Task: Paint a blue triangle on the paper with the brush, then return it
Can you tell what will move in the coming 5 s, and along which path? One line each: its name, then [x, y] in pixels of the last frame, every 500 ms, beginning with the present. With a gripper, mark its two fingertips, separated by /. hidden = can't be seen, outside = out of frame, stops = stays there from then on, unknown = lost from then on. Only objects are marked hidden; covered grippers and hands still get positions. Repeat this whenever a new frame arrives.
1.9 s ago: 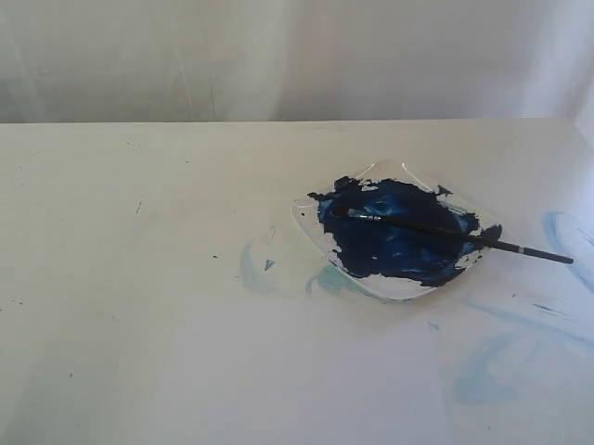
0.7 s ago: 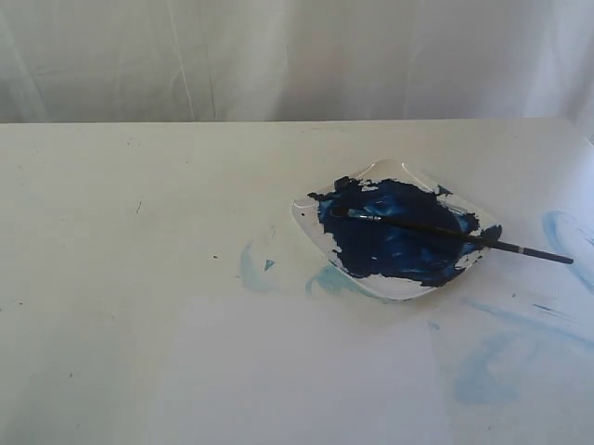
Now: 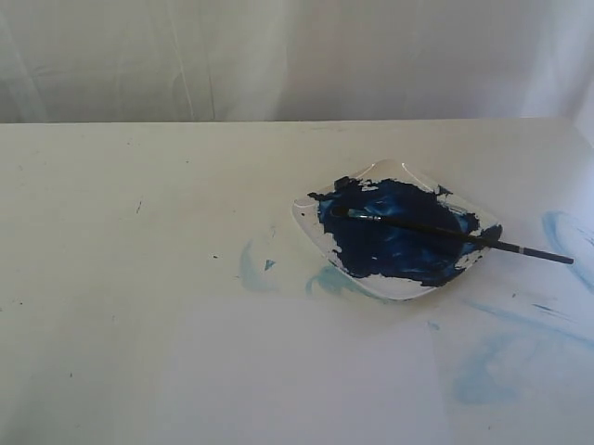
robot's right gripper: outside outside outside [489, 228]/[489, 228] [498, 221]/[499, 222] [507, 204]/[510, 236] [510, 236]/[512, 267] [516, 243]/[517, 273] [514, 230]/[514, 259] [510, 240]/[510, 269] [512, 243]/[512, 261]

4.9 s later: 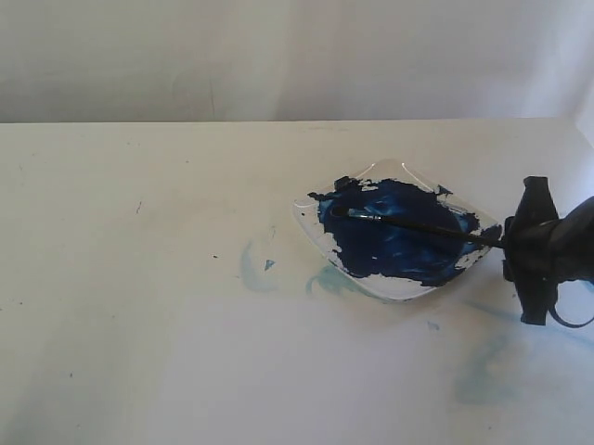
black paintbrush: [452, 235] [456, 198] [467, 153] [497, 93] [485, 100] [471, 107] [463, 103] [463, 106] [465, 113] [466, 111] [464, 107]
robot's right gripper: [512, 240]/[512, 266] [513, 245]/[513, 254] [552, 113]/[552, 123] [527, 36]/[536, 40] outside/[515, 1] [473, 55]/[482, 56] [472, 49]/[481, 50] [474, 53]/[483, 55] [473, 58]/[482, 59] [474, 47]/[484, 46] [464, 55]/[474, 54]

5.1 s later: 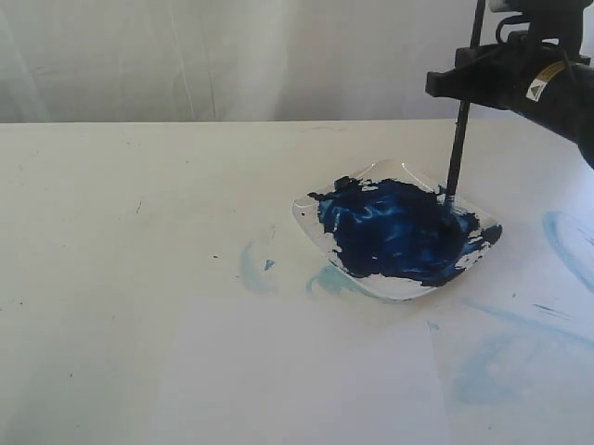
black paintbrush: [464, 106] [439, 90] [433, 88] [442, 98] [450, 78] [420, 88] [380, 111] [339, 152] [310, 188] [306, 200] [306, 197]
robot's left gripper: outside outside outside outside outside outside [159, 348]/[161, 350] [180, 391]/[181, 393] [178, 406]/[178, 409] [178, 391]/[178, 395] [160, 359]/[163, 360]
robot's right gripper: [461, 58]/[470, 57] [454, 35]/[462, 36] outside [441, 43]/[450, 41] outside outside outside [337, 88]/[344, 84] [280, 123]/[287, 117] stops

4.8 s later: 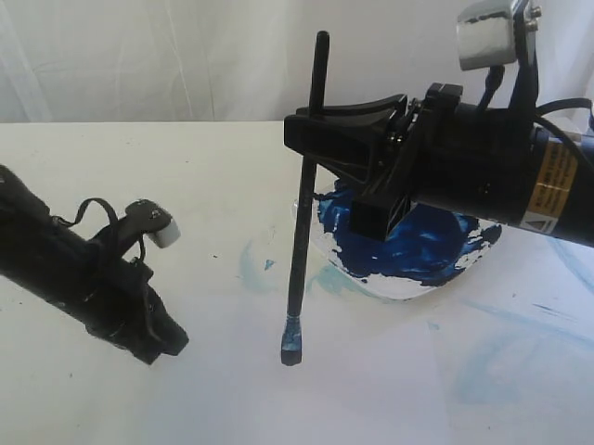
black paintbrush: [306, 198] [305, 196] [282, 212] [272, 214] [274, 201] [271, 211] [254, 223] [242, 229] [235, 232] stops
robot's left gripper: [182, 348]/[183, 350] [168, 374]/[171, 374] [178, 373]/[180, 373] [178, 368]/[180, 369] [178, 367]/[180, 367] [179, 375]/[182, 375] [180, 374]/[182, 375] [180, 374]/[182, 375] [180, 376]/[183, 376] [180, 376]/[182, 376] [185, 367]/[188, 367]
robot's right gripper: [283, 125]/[291, 119] [284, 121]/[292, 115] [271, 124]/[278, 120] [257, 146]/[263, 141] [263, 108]/[272, 105] [254, 145]/[266, 141] [243, 151]/[254, 146] [215, 181]/[226, 174] [213, 174]/[223, 167] [207, 179]/[217, 172] [206, 176]/[217, 169]

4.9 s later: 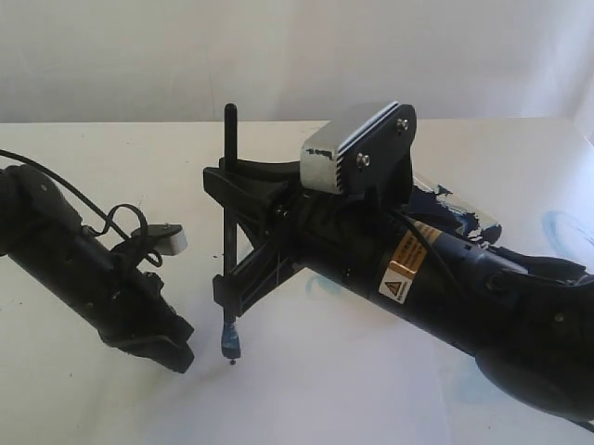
black paintbrush: [230, 232] [230, 233] [230, 234] [230, 234] [229, 234] [229, 234] [228, 235] [231, 242] [245, 246] [278, 242] [296, 238]
robot's left gripper: [187, 364]/[190, 364] [182, 368]/[185, 368] [180, 368]/[183, 369] [178, 366]/[181, 367] [178, 366]/[180, 367] [176, 365]/[179, 365] stops
robot's right gripper: [206, 176]/[216, 169] [206, 177]/[217, 169] [206, 177]/[217, 170] [206, 177]/[217, 170] [205, 177]/[216, 170] [205, 177]/[216, 170] [205, 178]/[215, 171] [202, 188]/[213, 180] [216, 197]/[226, 190] [256, 194]/[266, 186] [269, 193]/[279, 185]

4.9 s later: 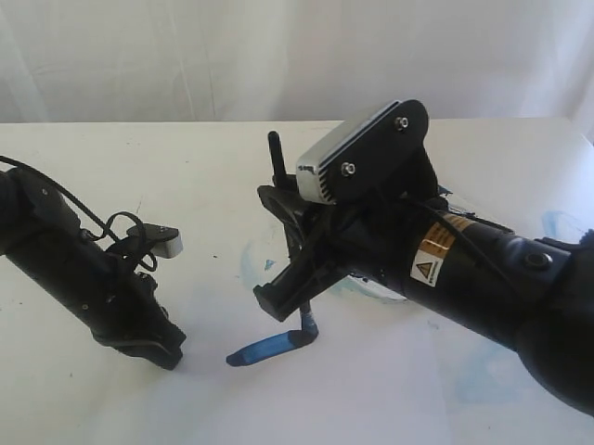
black paintbrush: [292, 240] [308, 227] [299, 205] [286, 197] [264, 238] [263, 241] [284, 251] [320, 248] [363, 242] [389, 230] [378, 216]
robot's right gripper: [265, 195]/[275, 187] [280, 180]/[290, 172] [288, 152]/[299, 147] [305, 123]/[318, 122] [251, 175]/[264, 172] [252, 177]/[266, 175] [285, 190]/[298, 189] [327, 193]/[340, 193] [363, 198]/[377, 198] [398, 193]/[412, 193] [380, 146]/[394, 147]

